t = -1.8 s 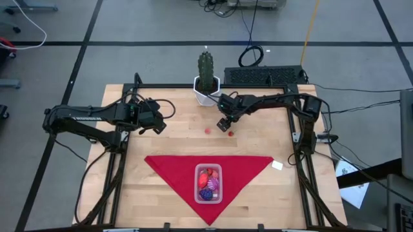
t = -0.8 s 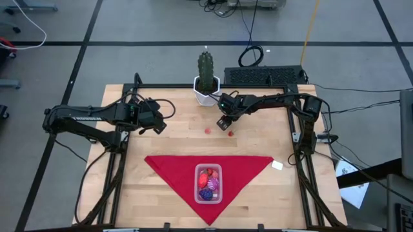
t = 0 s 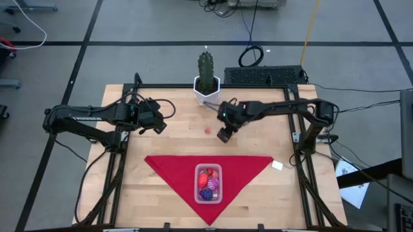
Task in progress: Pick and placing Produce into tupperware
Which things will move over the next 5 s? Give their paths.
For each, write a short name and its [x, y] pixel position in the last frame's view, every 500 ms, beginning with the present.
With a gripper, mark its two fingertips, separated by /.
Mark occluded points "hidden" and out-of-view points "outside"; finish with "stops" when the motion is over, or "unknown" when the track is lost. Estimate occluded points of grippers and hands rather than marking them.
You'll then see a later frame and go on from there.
robot's left gripper: [152, 107]/[160, 114] [152, 107]/[161, 114] [152, 108]/[161, 115] [152, 108]/[161, 116] [152, 108]/[161, 116] [152, 108]/[161, 115] [152, 108]/[161, 115] [152, 108]/[161, 116] [155, 112]/[162, 120] [158, 112]/[165, 120] [160, 111]/[167, 120]
robot's right gripper: [221, 136]/[224, 132] [211, 172]/[213, 166] [209, 183]/[209, 177] [213, 181]/[214, 174] [213, 181]/[214, 175] [213, 181]/[214, 175] [212, 181]/[213, 173] [215, 164]/[215, 155] [231, 139]/[232, 131] [236, 139]/[235, 132] [228, 138]/[226, 130]

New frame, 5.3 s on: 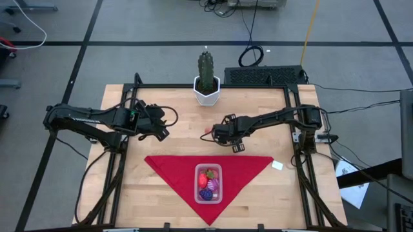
robot's right gripper: [232, 137]/[230, 130] [231, 138]/[229, 131] [231, 138]/[229, 131] [232, 138]/[229, 131] [232, 137]/[230, 133] [231, 136]/[230, 132] [228, 137]/[227, 133] [213, 161]/[212, 156] [212, 177]/[211, 173] [214, 182]/[213, 177] [214, 182]/[213, 177]

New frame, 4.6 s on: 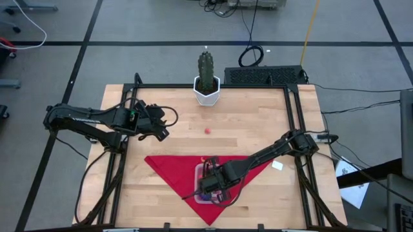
robot's left gripper: [159, 112]/[167, 121] [159, 112]/[167, 121] [159, 112]/[167, 121] [159, 112]/[167, 121] [159, 112]/[167, 121] [159, 112]/[167, 121] [159, 112]/[167, 121] [168, 114]/[174, 124] [193, 126]/[196, 138] [202, 122]/[205, 132] [207, 126]/[209, 136]
robot's right gripper: [214, 182]/[213, 177] [214, 182]/[213, 177] [216, 183]/[214, 179] [216, 183]/[214, 179] [216, 183]/[214, 179] [218, 184]/[213, 176] [216, 160]/[211, 151] [233, 128]/[234, 117] [248, 111]/[251, 100] [244, 115]/[247, 104] [243, 121]/[245, 111]

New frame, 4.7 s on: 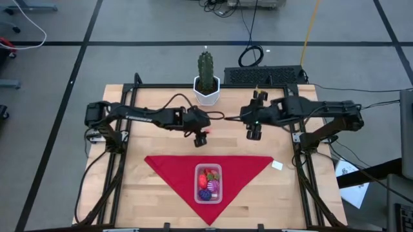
robot's left gripper: [205, 122]/[208, 132] [207, 128]/[210, 137] [206, 124]/[209, 134] [206, 125]/[209, 134] [206, 126]/[209, 135] [207, 130]/[208, 135] [205, 132]/[206, 136] [194, 141]/[195, 145] [198, 173]/[198, 178] [204, 181]/[204, 186] [206, 182]/[206, 187]
robot's right gripper: [244, 119]/[246, 108] [243, 120]/[245, 110] [242, 118]/[245, 108] [242, 118]/[244, 108] [241, 118]/[244, 108] [241, 118]/[243, 107] [241, 118]/[243, 108] [240, 118]/[242, 107] [238, 116]/[240, 105] stops

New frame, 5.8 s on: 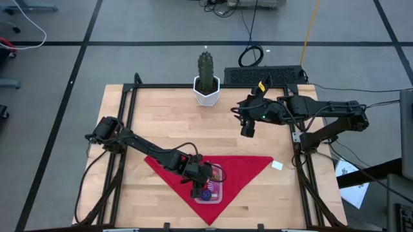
robot's left gripper: [207, 177]/[207, 184] [206, 170]/[206, 180] [187, 143]/[189, 153] [177, 149]/[178, 158] [179, 140]/[180, 149] [178, 137]/[179, 145] [176, 131]/[176, 139] [170, 133]/[169, 142] [158, 130]/[157, 139] [159, 132]/[159, 141] [160, 138]/[159, 147]
robot's right gripper: [235, 115]/[238, 104] [235, 115]/[238, 104] [248, 113]/[252, 102] [255, 134]/[256, 124] [256, 129]/[259, 120] [267, 126]/[268, 117] [265, 127]/[267, 119] [262, 129]/[264, 121] [263, 128]/[265, 119] [264, 126]/[267, 117] [261, 130]/[263, 121]

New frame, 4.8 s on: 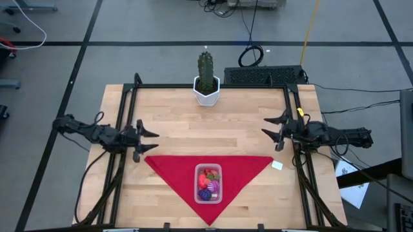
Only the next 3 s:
robot's left gripper: [160, 136]/[159, 145] [160, 140]/[159, 149] [159, 145]/[157, 154] stops
robot's right gripper: [262, 129]/[265, 119] [260, 138]/[260, 129] [261, 144]/[259, 135] stops

